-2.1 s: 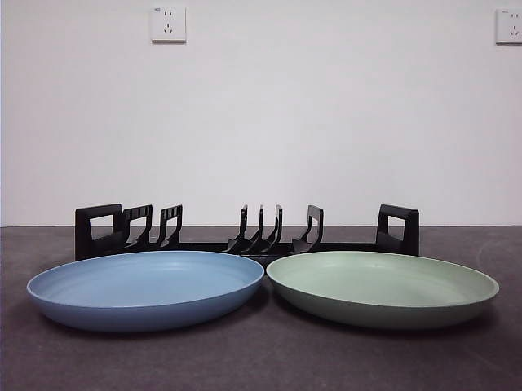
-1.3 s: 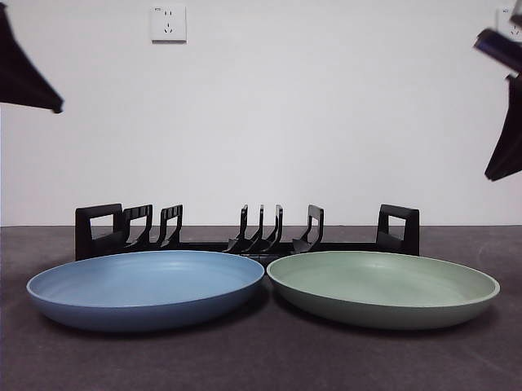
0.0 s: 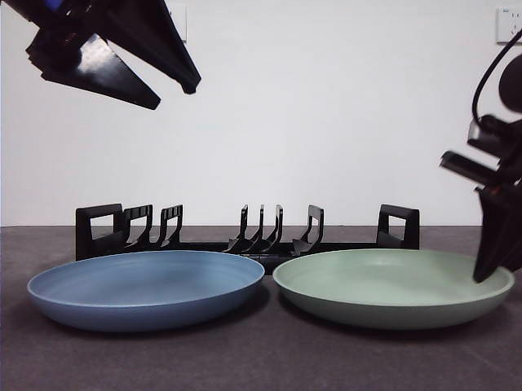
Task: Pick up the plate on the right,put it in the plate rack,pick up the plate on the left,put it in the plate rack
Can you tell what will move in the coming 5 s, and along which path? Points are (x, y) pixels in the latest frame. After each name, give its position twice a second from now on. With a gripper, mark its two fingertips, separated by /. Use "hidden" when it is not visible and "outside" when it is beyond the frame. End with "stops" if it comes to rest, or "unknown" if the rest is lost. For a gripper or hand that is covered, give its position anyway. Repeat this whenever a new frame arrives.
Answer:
green plate: (393, 289) (332, 186) (301, 164) (277, 171) (239, 149) (213, 87) (172, 77) (158, 113) (161, 165) (158, 181) (157, 183)
left gripper: (193, 91)/(157, 107) (228, 107)/(216, 110) (231, 200)/(244, 152) (239, 202)/(240, 169) (231, 159)/(228, 137) (225, 65)/(216, 56) (181, 38)/(172, 35) (166, 71)/(157, 69) (173, 127)/(163, 124) (175, 142)/(157, 147) (167, 86)/(137, 104)
right gripper: (477, 281)/(485, 287) (416, 173)/(424, 179) (385, 147)/(393, 153) (376, 116)/(398, 133) (364, 69)/(407, 103) outside outside outside outside outside outside

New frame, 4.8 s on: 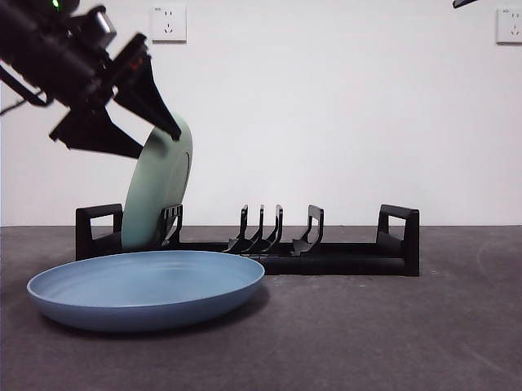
blue plate: (146, 291) (146, 291) (146, 291) (147, 289) (157, 285) (201, 242) (254, 169) (281, 144) (309, 139) (334, 87) (300, 54)
left gripper: (179, 138)/(147, 158) (148, 0)/(120, 12) outside outside outside outside (241, 119)/(255, 79) (274, 193)/(281, 137) (301, 164)/(304, 137) (356, 57)/(347, 48) (315, 5)/(303, 5)
right gripper: outside (355, 32)/(400, 75) (286, 173)/(327, 201) (250, 269)/(276, 283) (270, 282)/(276, 286) (312, 235)/(319, 241) (358, 166)/(366, 172) (381, 130)/(389, 136) (398, 64)/(427, 85) outside outside

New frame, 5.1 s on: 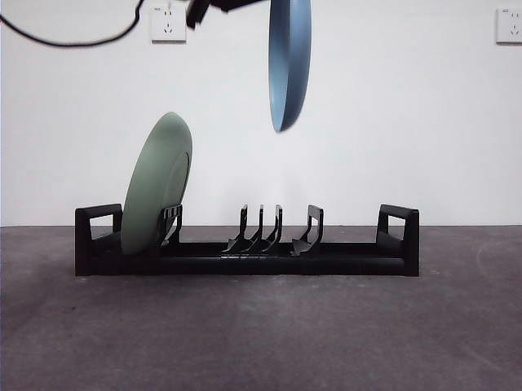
blue plate: (290, 50) (301, 97) (305, 136) (305, 174) (311, 185) stops
left gripper: (300, 0)/(289, 0) (317, 46)/(305, 47) (324, 89)/(312, 90) (322, 128)/(311, 130) (323, 133)/(299, 145) (325, 128)/(285, 149) outside outside outside outside outside

